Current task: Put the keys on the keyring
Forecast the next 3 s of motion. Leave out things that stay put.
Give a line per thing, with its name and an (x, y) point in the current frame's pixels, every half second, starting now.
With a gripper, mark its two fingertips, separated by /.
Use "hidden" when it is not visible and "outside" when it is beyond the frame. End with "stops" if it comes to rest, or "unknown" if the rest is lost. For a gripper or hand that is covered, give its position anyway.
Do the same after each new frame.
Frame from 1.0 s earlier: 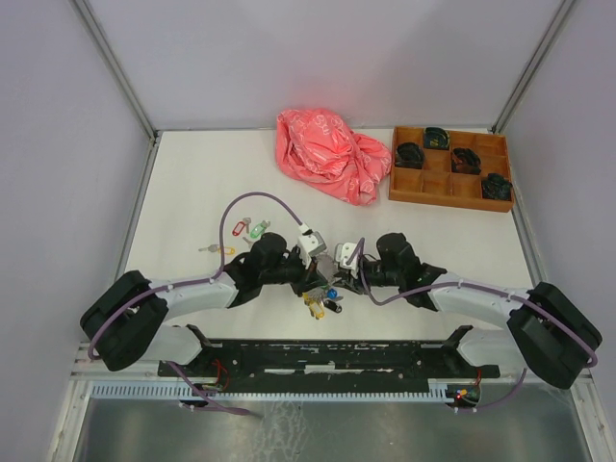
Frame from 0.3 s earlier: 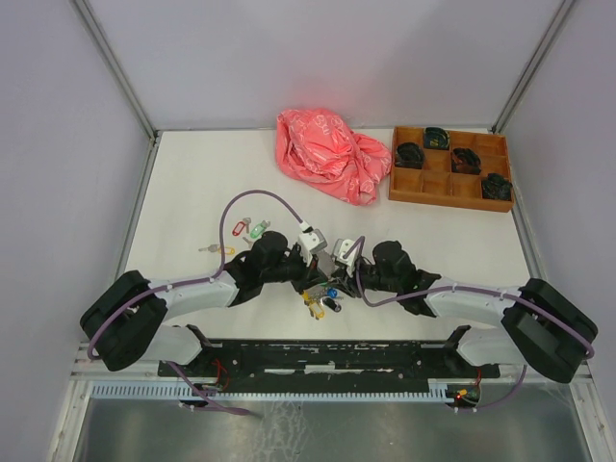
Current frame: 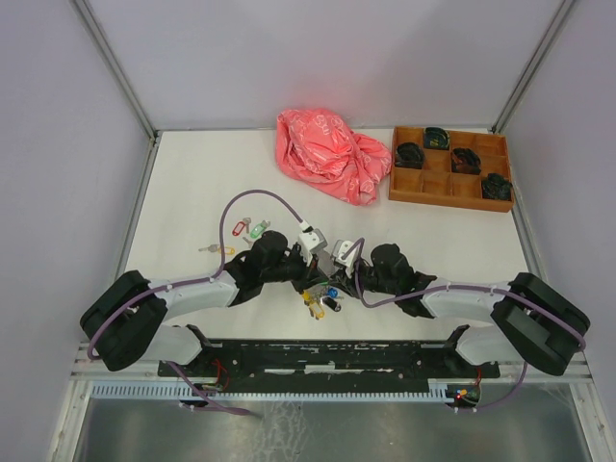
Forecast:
large keyring with tagged keys: (322, 283) (323, 282) (328, 279) (334, 275) (345, 266) stops
key with green tag: (325, 284) (326, 283) (330, 280) (335, 275) (345, 263) stops
robot's left gripper: (327, 278)/(327, 278) (323, 278)/(323, 278) (326, 277)/(326, 277) (314, 262)/(318, 266) (259, 242)/(281, 245) (227, 240)/(255, 237) (195, 249)/(221, 248)
robot's right gripper: (329, 282)/(331, 277) (333, 279)/(333, 279) (336, 277)/(336, 277) (347, 268)/(347, 268) (362, 259)/(369, 255) (374, 244)/(408, 237) (404, 243)/(440, 239)

